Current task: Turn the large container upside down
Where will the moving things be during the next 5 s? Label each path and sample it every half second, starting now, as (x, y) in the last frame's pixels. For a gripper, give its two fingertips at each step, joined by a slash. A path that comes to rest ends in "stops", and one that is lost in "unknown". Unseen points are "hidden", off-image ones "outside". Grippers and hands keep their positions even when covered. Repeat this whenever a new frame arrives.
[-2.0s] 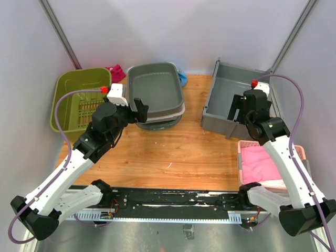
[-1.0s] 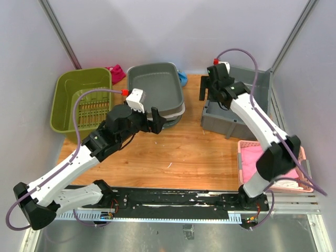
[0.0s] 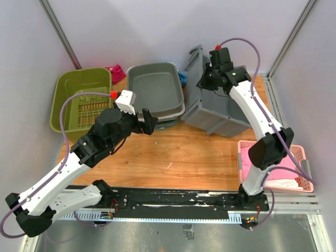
large grey crate: (219, 96) (215, 91) (209, 87) (207, 87) (207, 87) (208, 87) (222, 86) (243, 98) (248, 101) (248, 101) (264, 102)
robot's right gripper: (199, 86)/(200, 86) (210, 78)/(210, 79) (225, 72)/(225, 74) (225, 74)/(226, 80) (222, 75)/(234, 79) (226, 77)/(230, 78) (252, 84)/(253, 84) (271, 95)/(281, 100) (221, 85)/(231, 85) (210, 101)/(220, 101) (230, 103)/(241, 102)

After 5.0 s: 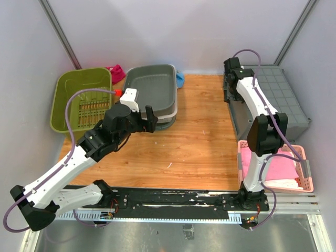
dark grey tub: (151, 91) (151, 91) (149, 91) (147, 87) (156, 72) (202, 70) (207, 104) (204, 109) (202, 109) (200, 110) (201, 116)
robot's left gripper: (138, 115)/(157, 117) (143, 104)/(163, 107) (164, 88)/(183, 91) (172, 96)/(173, 96) (170, 76)/(172, 76) (198, 81)/(199, 81) (199, 99)/(199, 99) (198, 106)/(198, 97) (190, 108)/(198, 95) (179, 107)/(194, 97) (172, 98)/(189, 92)
robot's right gripper: (231, 103)/(242, 102) (223, 94)/(237, 94) (229, 117)/(243, 119) (232, 121)/(246, 123) (232, 121)/(245, 122) (265, 110)/(280, 116) (283, 113)/(300, 121) (275, 114)/(292, 121) (252, 120)/(267, 124) (236, 124)/(250, 126) (221, 130)/(235, 130)

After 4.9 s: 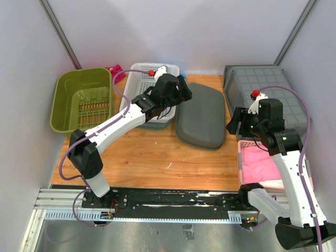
dark grey tub: (201, 115) (202, 119) (203, 117) (201, 102) stops
white perforated basket: (151, 93) (152, 93) (152, 93) (152, 93) (150, 93) (149, 92) (153, 91) (173, 98) (188, 130) (193, 153) (197, 163)
robot's left gripper: (173, 99)/(190, 92) (157, 87)/(177, 82) (141, 91)/(162, 87) (141, 95)/(162, 93) (158, 100)/(177, 102) (168, 105)/(175, 106) (168, 94)/(170, 95) (171, 84)/(172, 84) (176, 115)/(177, 115) (174, 132)/(174, 131) (170, 142)/(171, 141)
robot's right gripper: (227, 127)/(241, 128) (201, 153)/(213, 151) (196, 146)/(208, 145) (195, 122)/(207, 123) (213, 125)/(228, 125) (224, 133)/(240, 134) (225, 132)/(241, 133) (233, 123)/(250, 126) (247, 122)/(265, 125) (258, 115)/(277, 119) (251, 115)/(270, 118)

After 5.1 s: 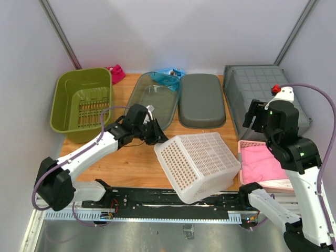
white perforated basket: (197, 165) (194, 162) (188, 164) (188, 164) (189, 164) (190, 164) (193, 165) (195, 166) (198, 164) (198, 160) (198, 160)
robot's left gripper: (168, 142)/(169, 141) (160, 140)/(163, 140) (150, 135)/(165, 133) (146, 168)/(161, 166) (154, 174)/(166, 169) (159, 172)/(171, 166) (160, 170)/(171, 164) (162, 166)/(174, 159) (166, 156)/(179, 150) (168, 138)/(183, 135) (156, 111)/(173, 112)
robot's right gripper: (248, 114)/(266, 117) (242, 118)/(260, 120) (221, 123)/(236, 123) (200, 126)/(211, 125) (197, 126)/(204, 126) (203, 130)/(209, 131) (208, 134)/(213, 135) (214, 140)/(220, 142) (217, 144)/(228, 146) (216, 140)/(231, 142) (221, 130)/(237, 132)

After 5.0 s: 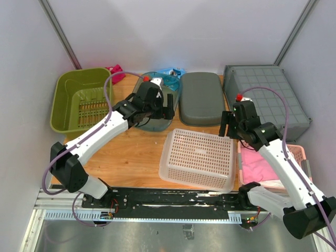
clear teal tub: (153, 102) (152, 101) (151, 101) (153, 84) (172, 89) (172, 94) (166, 99) (159, 102) (155, 105) stops
robot's left gripper: (156, 113)/(174, 114) (164, 107)/(180, 111) (170, 115)/(171, 115) (172, 91)/(173, 91) (169, 89)/(169, 88) (162, 90)/(162, 89) (156, 95)/(155, 94) (148, 102)/(145, 92) (144, 102)/(145, 92) (151, 85)/(164, 81) (166, 108)/(181, 111)
robot's right gripper: (221, 131)/(237, 133) (229, 128)/(247, 129) (229, 129)/(245, 130) (228, 124)/(244, 125) (228, 124)/(244, 126) (229, 125)/(245, 126) (229, 126)/(245, 127) (227, 126)/(244, 128) (228, 126)/(244, 128) (222, 126)/(237, 127) (221, 126)/(236, 127)

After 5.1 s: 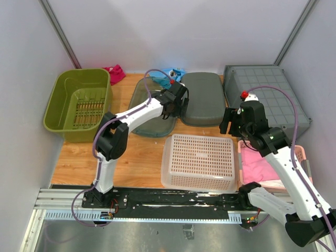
clear teal tub: (154, 108) (152, 104) (163, 99) (172, 98) (172, 98) (169, 100) (167, 99) (160, 107) (158, 109) stops
olive green basket: (80, 104) (80, 104) (80, 104) (80, 104) (80, 104) (78, 104) (77, 105) (77, 106) (77, 106) (83, 106) (99, 106)
robot's left gripper: (167, 113)/(181, 116) (173, 118)/(174, 118) (177, 99)/(179, 99) (175, 95)/(175, 94) (166, 92)/(166, 91) (160, 100)/(159, 96) (152, 105)/(155, 96) (132, 101)/(144, 92) (95, 91)/(114, 86) (112, 108)/(114, 107) (116, 89)/(117, 88)
robot's right gripper: (221, 126)/(236, 127) (221, 126)/(236, 127) (220, 125)/(235, 126) (221, 125)/(235, 127) (221, 126)/(235, 127) (221, 126)/(235, 127) (221, 126)/(235, 127) (220, 126)/(234, 127) (216, 125)/(230, 126) stops

